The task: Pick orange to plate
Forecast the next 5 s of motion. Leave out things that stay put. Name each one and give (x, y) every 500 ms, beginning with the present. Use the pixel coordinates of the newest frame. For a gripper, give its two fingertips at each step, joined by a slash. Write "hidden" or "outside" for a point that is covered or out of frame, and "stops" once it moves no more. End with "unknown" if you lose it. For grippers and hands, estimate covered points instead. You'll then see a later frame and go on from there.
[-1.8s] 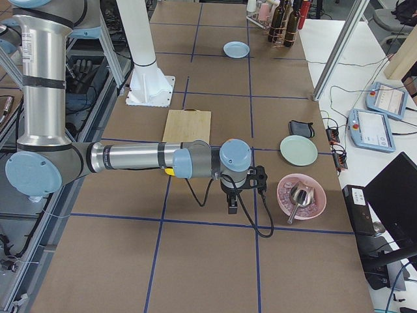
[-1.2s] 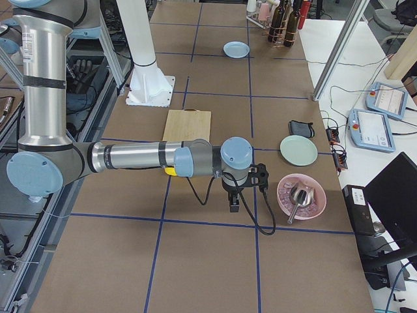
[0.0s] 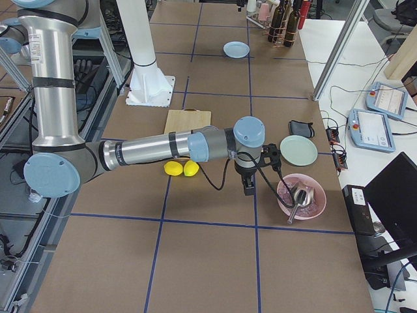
light blue plate: (237, 50) (237, 50) (237, 50) (236, 50) (235, 50) (235, 52) (239, 58) (242, 63) (240, 75) (235, 89) (234, 91)
robot's left gripper: (242, 6)/(239, 10) (240, 22)/(239, 28) (236, 34)/(236, 39) (233, 40)/(234, 45) (233, 43)/(234, 45) (232, 43)/(232, 43) (238, 35)/(238, 36) (244, 45)/(244, 46) (233, 71)/(234, 71) (229, 80)/(229, 80) (227, 79)/(230, 81)
robot's right gripper: (243, 169)/(247, 191) (244, 165)/(248, 187) (245, 164)/(248, 185) (245, 164)/(248, 185) (245, 163)/(248, 184) (246, 162)/(249, 184) (245, 162)/(248, 184) (245, 159)/(247, 180) (244, 155)/(246, 176) (244, 154)/(246, 175) (244, 152)/(247, 173)

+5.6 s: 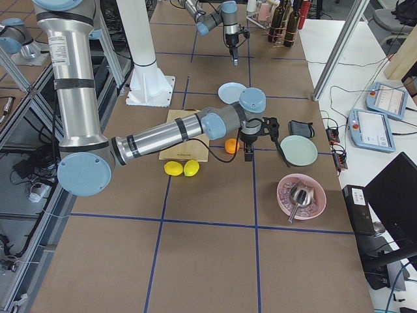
orange fruit: (232, 146) (232, 146) (232, 146) (232, 146) (232, 146) (232, 146) (236, 137) (240, 128) (239, 112) (235, 93) (234, 92)
robot's left gripper: (233, 62)/(235, 66) (237, 52)/(239, 57) (235, 49)/(237, 54) (237, 42)/(240, 47) (238, 41)/(240, 46) (237, 41)/(240, 46) (237, 40)/(240, 46) (241, 33)/(243, 39) (247, 17)/(247, 24) (245, 6)/(243, 14) (243, 4)/(241, 12)
robot's right gripper: (246, 141)/(247, 160) (242, 132)/(242, 148) (236, 131)/(236, 146) (230, 138)/(231, 151) (230, 138)/(231, 151) (230, 138)/(231, 152) (232, 139)/(233, 150) (238, 128)/(239, 138) (238, 105)/(239, 115) (234, 88)/(234, 97) (232, 87)/(233, 95)

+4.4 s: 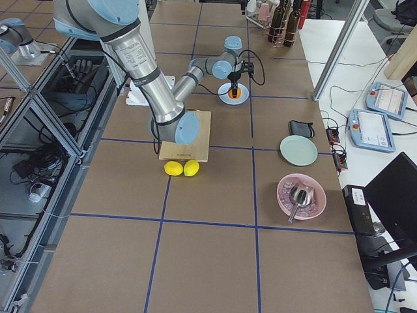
robot's left gripper: (245, 7)/(243, 14) (243, 4)/(241, 12) (243, 5)/(241, 12) (243, 4)/(241, 12) outside/(241, 3) outside outside stops
robot's right gripper: (234, 89)/(235, 98) (232, 87)/(233, 95) (234, 85)/(234, 94) (236, 77)/(237, 88) (242, 78)/(245, 89) (254, 104)/(259, 118) (255, 138)/(262, 156) (250, 181)/(258, 202) (239, 202)/(244, 226) (236, 209)/(239, 233) (237, 208)/(239, 232)

